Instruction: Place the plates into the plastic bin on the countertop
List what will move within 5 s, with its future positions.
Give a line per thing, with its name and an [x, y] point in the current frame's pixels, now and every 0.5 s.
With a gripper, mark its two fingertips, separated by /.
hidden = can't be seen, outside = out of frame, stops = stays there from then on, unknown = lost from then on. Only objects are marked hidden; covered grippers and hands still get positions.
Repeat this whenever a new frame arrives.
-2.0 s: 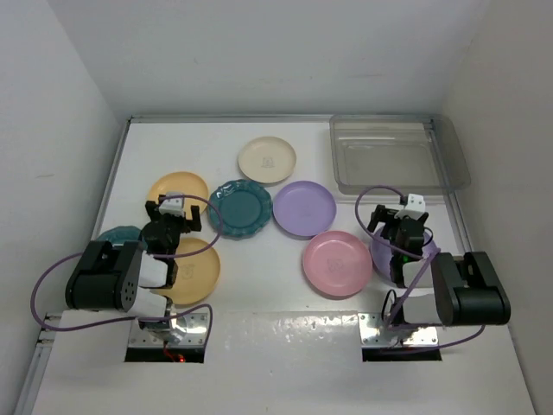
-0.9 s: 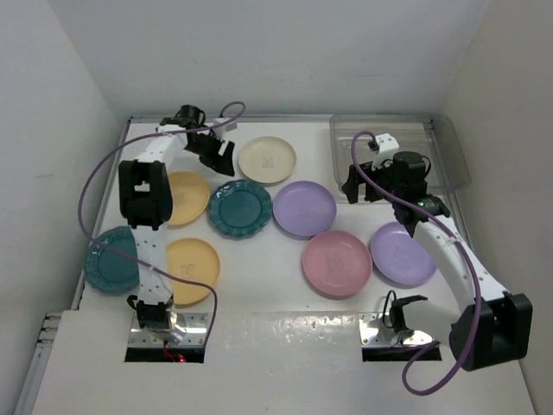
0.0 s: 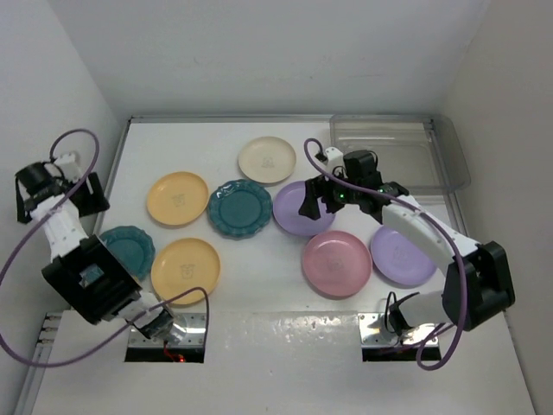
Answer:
teal scalloped plate: [123, 257] [123, 257] [127, 256] [142, 257] [154, 258] [148, 240] [134, 201] [163, 156] [242, 161] [254, 169] [260, 170]
yellow plate: [186, 271] [186, 271] [190, 271] [205, 276] [217, 279] stops
yellow plate: [178, 198] [178, 198] [178, 198] [178, 198] [178, 198] [179, 194] [179, 185] stops
robot's left gripper: [86, 209]/[109, 204] [77, 265]/[99, 255] [96, 269]/[103, 265] [119, 264]/[121, 262] [129, 262]/[130, 261] [127, 248]/[127, 248] [111, 191]/[111, 191] [155, 132]/[155, 132] [241, 141]/[241, 141] [252, 149]/[252, 149] [244, 135]/[248, 143]
robot's right gripper: [300, 211]/[320, 200] [277, 223]/[294, 209] [272, 225]/[290, 211] [272, 225]/[290, 212] [273, 225]/[292, 212] [275, 222]/[293, 211] [274, 215]/[291, 203] [286, 184]/[304, 173] [284, 151]/[300, 139] [271, 159]/[274, 155] [270, 161]/[271, 160]

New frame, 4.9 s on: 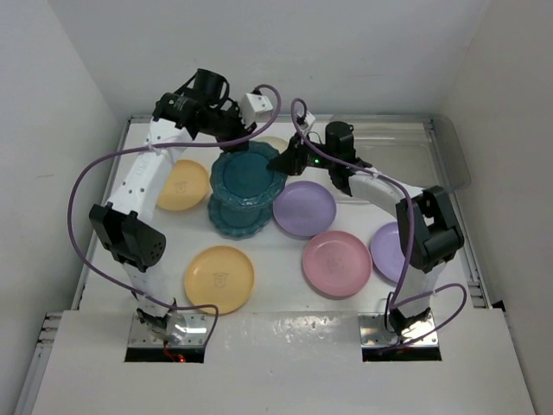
teal scalloped plate: [249, 176] [308, 146] [379, 154] [383, 163] [384, 168] stops
teal scalloped plate: [240, 208] [240, 208] [240, 208] [240, 208] [240, 208] [240, 208] [241, 208] [244, 206] [236, 182] [248, 178] [252, 179]
robot's left gripper: [247, 145]/[248, 147] [183, 102]/[203, 115] [178, 135]/[197, 146] [193, 169]/[205, 176] [205, 213]/[218, 216] [206, 226]/[218, 221] [218, 220]/[223, 216] [220, 211]/[220, 211] [221, 169]/[221, 169] [248, 160]/[248, 160] [251, 160]/[251, 160]
robot's right gripper: [269, 164]/[270, 162] [327, 144]/[329, 145] [400, 163]/[401, 165] [398, 151]/[413, 175] [401, 149]/[422, 172] [399, 144]/[421, 166] [401, 141]/[424, 162] [393, 141]/[419, 158] [322, 164]/[343, 159] [279, 161]/[292, 152] [266, 164]/[271, 158]

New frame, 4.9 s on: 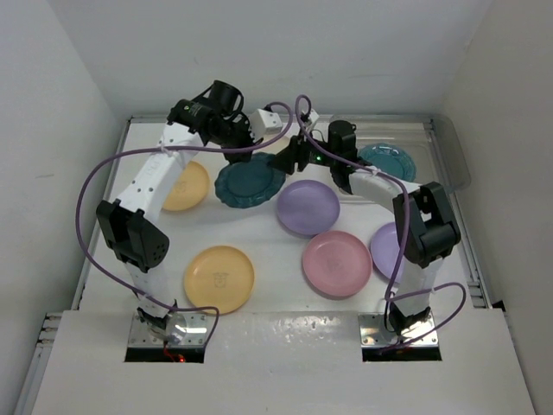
teal scalloped plate: [251, 180] [258, 177] [325, 165] [383, 158] [387, 162] stops
purple plate: [404, 253] [404, 253] [404, 253] [404, 253] [404, 253] [404, 253] [404, 253] [404, 253] [409, 244] [402, 229] [382, 180]
robot's left gripper: [250, 160]/[250, 160] [247, 157]/[247, 158] [188, 103]/[213, 118] [171, 136]/[196, 144] [169, 136]/[195, 144] [164, 141]/[190, 149] [120, 177]/[141, 174] [122, 168]/[144, 166] [123, 160]/[146, 159] [132, 149]/[154, 150] [134, 146]/[156, 147]
robot's right gripper: [268, 163]/[274, 156] [266, 167]/[266, 165] [343, 150]/[344, 151] [407, 166]/[408, 168] [405, 157]/[418, 175] [392, 161]/[413, 172] [404, 186]/[430, 202] [422, 267]/[433, 284] [429, 265]/[430, 265] [428, 255]/[429, 256] [387, 204]/[388, 204]

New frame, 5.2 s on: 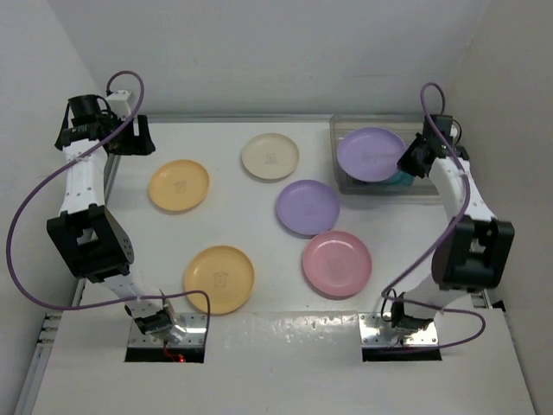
purple plate: [372, 154] [385, 160] stops
pink plate: [337, 263] [337, 263] [337, 263] [337, 262] [326, 255] [327, 219] [375, 158] [380, 159] [386, 161] stops
robot's left gripper: [132, 146]/[155, 148] [130, 154]/[153, 155] [133, 157]/[156, 158] [137, 159]/[159, 162] [138, 161]/[160, 164] [137, 161]/[160, 164] [168, 182]/[186, 190] [168, 183]/[186, 191] [167, 182]/[186, 190] [167, 181]/[186, 190] [169, 187]/[187, 195]
robot's right gripper: [400, 167]/[401, 167] [410, 172]/[412, 175] [380, 175]/[409, 184] [364, 249]/[382, 250] [357, 256]/[358, 256] [363, 187]/[363, 187] [405, 170]/[406, 171] [413, 172]/[413, 173] [405, 163]/[420, 179] [337, 175]/[356, 181] [328, 209]/[341, 217]

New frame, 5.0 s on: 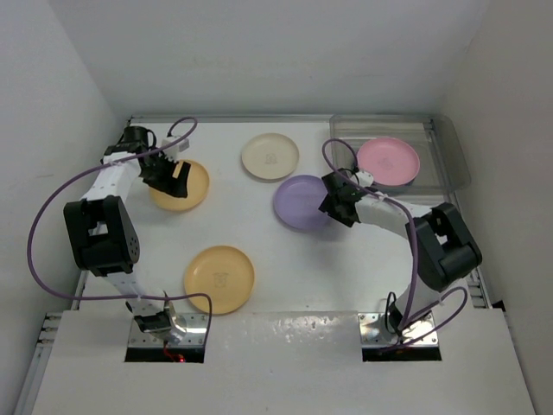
purple plate: [305, 202] [302, 202] [322, 184] [393, 146] [390, 159] stops
yellow plate: [219, 279] [219, 279] [219, 279] [219, 279] [219, 279] [219, 279] [219, 279] [215, 283] [288, 173] [388, 146] [390, 158]
robot's left gripper: [169, 187]/[187, 195] [168, 185]/[187, 194] [168, 185]/[186, 195] [167, 185]/[186, 195] [166, 185]/[184, 195] [165, 186]/[184, 195] [147, 184]/[169, 189] [140, 197]/[163, 201] stops
robot's right gripper: [328, 209]/[343, 218] [329, 215]/[330, 216] [350, 185]/[351, 186] [416, 165]/[417, 166] [409, 172]/[416, 180] [381, 156]/[407, 165] [246, 229]/[264, 219] [241, 258]/[242, 258] [343, 150]/[344, 151] [415, 166]/[415, 166] [405, 170]/[417, 178]

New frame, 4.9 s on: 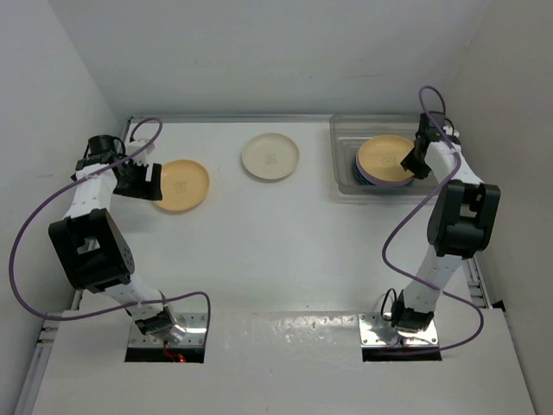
yellow plate: [179, 185] [179, 185] [179, 185] [197, 197] [247, 190] [252, 196] [313, 150] [390, 153] [391, 157] stops
cream plate: [270, 156] [270, 156] [270, 156] [270, 156] [270, 156] [270, 156] [270, 156] [270, 156] [270, 156] [277, 164] [273, 176]
robot's left gripper: [139, 194]/[161, 197] [172, 164]/[192, 172] [137, 185]/[159, 182] [172, 193]/[172, 193] [226, 168]/[226, 168] [232, 174]/[232, 174] [222, 142]/[241, 155] [228, 141]/[249, 147] [228, 150]/[249, 154] [254, 157]/[255, 157] [257, 158]/[257, 158]
robot's right gripper: [408, 171]/[415, 176] [401, 159]/[424, 171] [375, 153]/[402, 161] [341, 161]/[366, 159] [281, 178]/[295, 172] [278, 184]/[281, 183] [340, 158]/[341, 158] [413, 170]/[414, 171] [404, 166]/[424, 182] [399, 151]/[429, 163] [314, 170]/[329, 166]

